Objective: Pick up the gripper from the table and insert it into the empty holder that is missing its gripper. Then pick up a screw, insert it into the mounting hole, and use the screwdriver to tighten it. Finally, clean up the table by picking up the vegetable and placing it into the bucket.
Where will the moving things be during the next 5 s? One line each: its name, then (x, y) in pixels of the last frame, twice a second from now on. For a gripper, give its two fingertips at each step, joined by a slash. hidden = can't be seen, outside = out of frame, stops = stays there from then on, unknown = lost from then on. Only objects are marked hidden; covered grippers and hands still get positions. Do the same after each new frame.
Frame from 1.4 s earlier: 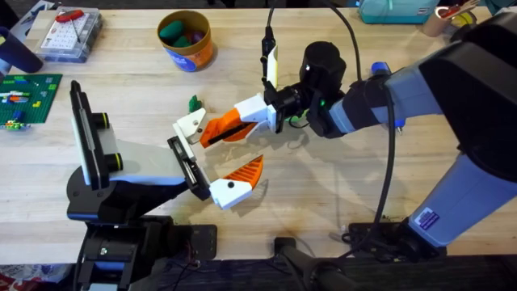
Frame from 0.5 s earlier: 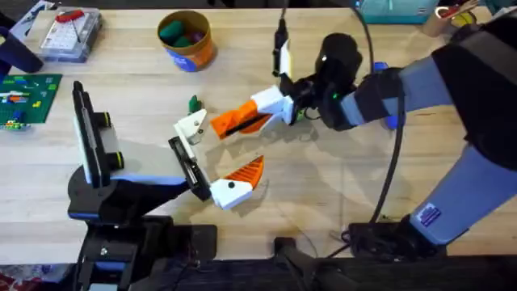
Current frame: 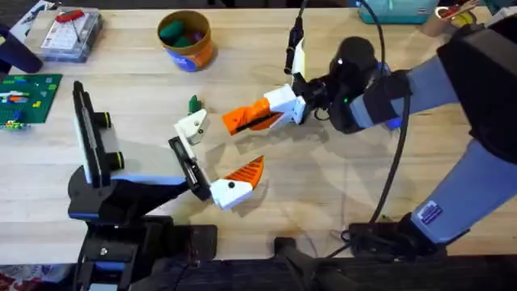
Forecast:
orange gripper finger with black pad: (250, 120) (243, 123) (237, 126) (233, 127) (230, 128) (228, 127) (226, 125) (222, 125) (219, 126) stops
robot's right gripper: (251, 120)/(251, 120) (248, 126)/(248, 126) (239, 127)/(239, 127) (237, 124)/(237, 124) (234, 129)/(234, 129) (232, 126)/(232, 126) (228, 125)/(228, 125) (224, 122)/(224, 122) (217, 125)/(217, 125) (215, 127)/(215, 127) (213, 125)/(213, 125)

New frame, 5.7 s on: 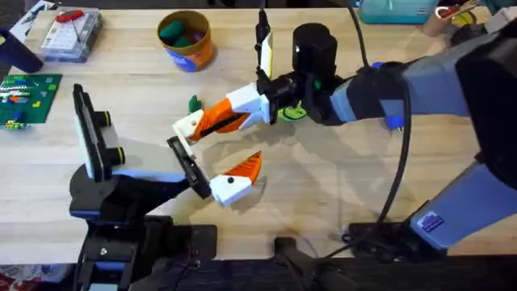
robot's right gripper: (215, 123)/(215, 123) (210, 122)/(210, 122) (208, 123)/(208, 123) (208, 123)/(208, 123) (205, 120)/(209, 127) (196, 116)/(210, 138) (204, 104)/(216, 128) (205, 96)/(216, 120) (205, 71)/(214, 92) (215, 9)/(233, 34) (280, 21)/(317, 30)

